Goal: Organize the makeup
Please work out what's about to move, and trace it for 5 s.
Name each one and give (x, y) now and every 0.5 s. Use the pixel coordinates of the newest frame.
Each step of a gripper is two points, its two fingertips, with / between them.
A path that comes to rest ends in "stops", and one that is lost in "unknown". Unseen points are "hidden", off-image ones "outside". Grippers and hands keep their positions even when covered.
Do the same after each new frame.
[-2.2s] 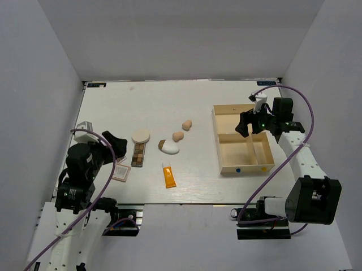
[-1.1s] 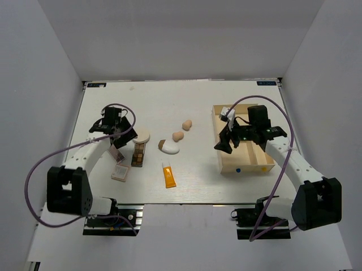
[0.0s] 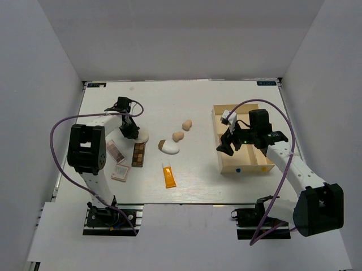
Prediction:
round cream powder puff: (141, 135) (143, 135) (145, 134) (145, 134) (147, 131) (171, 118) (208, 110) (228, 115) (231, 123) stops
robot's left gripper: (135, 137)/(136, 137) (137, 127)/(137, 126) (134, 124)/(140, 121) (133, 139)/(140, 135) (140, 136)/(140, 136) (164, 114)/(164, 114) (207, 102)/(207, 102) (222, 114)/(223, 113) (220, 112)/(225, 110) (175, 107)/(175, 107) (151, 139)/(161, 135)
robot's right gripper: (216, 148)/(222, 137) (217, 147)/(223, 136) (220, 142)/(229, 131) (221, 142)/(230, 131) (222, 142)/(231, 131) (235, 130)/(235, 130) (249, 118)/(249, 118) (253, 118)/(253, 118) (238, 126)/(246, 121) (217, 125)/(220, 121) (186, 125)/(192, 115)

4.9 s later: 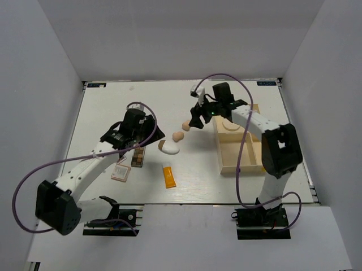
peach makeup sponge: (187, 125) hidden (187, 125) (193, 112) (223, 125) (221, 122) stops
peach makeup sponge: (178, 136) (178, 136) (178, 136) (178, 136) (178, 136) (179, 137) (180, 138) (199, 122) (226, 118) hidden hidden
robot's left gripper: (154, 139)/(164, 135) (149, 142)/(159, 138) (159, 143)/(169, 139) (169, 134)/(178, 131) (172, 129)/(180, 128) (173, 134)/(181, 134) (180, 136)/(180, 136) (198, 121)/(198, 121) (226, 110)/(227, 110) (222, 116)/(229, 113) (170, 106)/(183, 102)
robot's right gripper: (189, 124)/(195, 115) (183, 128)/(189, 120) (187, 125)/(187, 125) (192, 113)/(192, 113) (222, 116)/(232, 109) (227, 119)/(239, 112) (230, 121)/(242, 114) (234, 116)/(247, 111) (237, 119)/(251, 113) (234, 124)/(246, 117) (212, 145)/(216, 133)

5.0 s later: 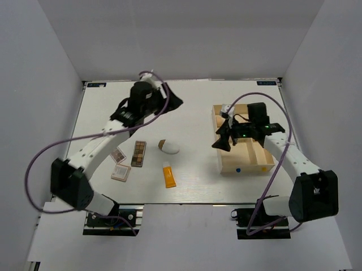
white bottle with brown cap: (169, 147) (169, 147) (168, 147) (173, 147) (202, 146) (232, 145) (236, 149) stops
orange tube with white cap: (169, 175) (169, 175) (169, 175) (169, 175) (169, 175) (169, 175) (169, 175) (172, 175) (200, 162) (234, 153) (245, 155)
robot's left gripper: (170, 106)/(182, 102) (133, 144)/(148, 137) (123, 153)/(138, 144) (131, 158)/(142, 151) (146, 162)/(157, 156) (155, 168)/(168, 162) (161, 172)/(175, 168) (169, 175)/(175, 174) (199, 160)/(201, 160) (232, 143)/(243, 143) (227, 140)/(241, 140)
robot's right gripper: (212, 145)/(216, 133) (179, 155)/(184, 142) (166, 156)/(172, 143) (169, 154)/(173, 144) (195, 137)/(200, 124) (232, 152)/(240, 141) (232, 152)/(244, 140) (232, 142)/(243, 132) (236, 132)/(247, 124) (239, 131)/(252, 124) (238, 133)/(251, 124)

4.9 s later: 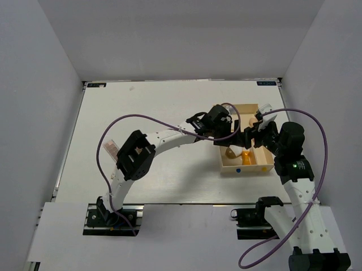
long brown eyeshadow palette: (139, 154) (139, 154) (139, 154) (139, 154) (139, 154) (141, 154) (166, 141) (223, 130) (258, 135) (263, 136) (263, 140)
robot's left gripper: (230, 145)/(243, 145) (200, 126)/(212, 124) (149, 146)/(155, 144) (132, 159)/(149, 154) (130, 157)/(147, 154) (135, 157)/(147, 155) (159, 148)/(168, 146) (219, 131)/(226, 131) (255, 139)/(262, 137) (260, 140)/(267, 138) (259, 144)/(267, 142)
robot's right gripper: (239, 132)/(253, 123) (229, 139)/(238, 130) (205, 152)/(210, 143) (189, 144)/(196, 132) (196, 145)/(205, 134) (203, 144)/(213, 133) (220, 130)/(228, 125) (259, 113)/(259, 113) (270, 114)/(270, 114) stops

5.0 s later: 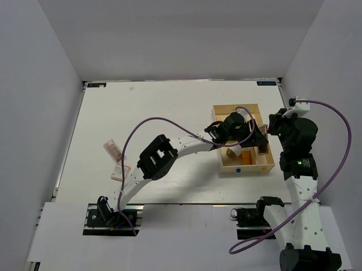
long brown eyeshadow palette: (263, 139) (264, 143) (258, 152) stops
robot's left gripper: (259, 144)/(267, 142) (257, 145)/(268, 142) (257, 145)/(268, 141) (229, 125)/(238, 124) (144, 151)/(154, 144) (122, 158)/(132, 149) (114, 139)/(126, 132) (110, 139)/(120, 133) (111, 143)/(120, 137) (111, 144)/(121, 137) (113, 145)/(122, 138)
robot's right gripper: (271, 115)/(271, 115) (271, 116)/(271, 116) (270, 116)/(270, 116) (238, 127)/(244, 123) (221, 138)/(224, 132) (179, 141)/(182, 135) (134, 158)/(142, 146) (111, 157)/(122, 145) (110, 159)/(121, 147) (114, 159)/(123, 149) (115, 157)/(122, 149)

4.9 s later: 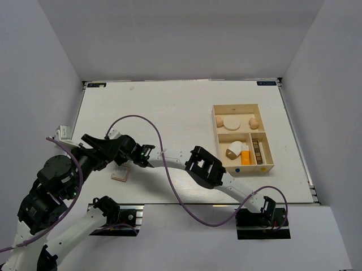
pink rectangular eyeshadow palette: hidden (134, 129) (190, 112) hidden (259, 146) (260, 150) (260, 152) stops
square pink compact: (120, 173) (120, 173) (120, 173) (120, 173) hidden hidden hidden hidden hidden (121, 172) (125, 167)
robot's left gripper: (112, 145)/(121, 138) (118, 145)/(127, 139) (123, 160)/(134, 149) (123, 173)/(138, 161) (121, 178)/(136, 165) (121, 179)/(135, 166) (121, 180)/(136, 167) (121, 180)/(135, 168) (119, 182)/(131, 167) (119, 179)/(127, 163) (118, 179)/(125, 166)
robot's right gripper: (114, 157)/(122, 150) (135, 139)/(142, 132) (189, 119)/(198, 113) (242, 140)/(254, 137) (256, 148)/(268, 147) (257, 152)/(269, 152) (255, 150)/(270, 148) (252, 142)/(255, 141) (241, 143)/(253, 138) stops

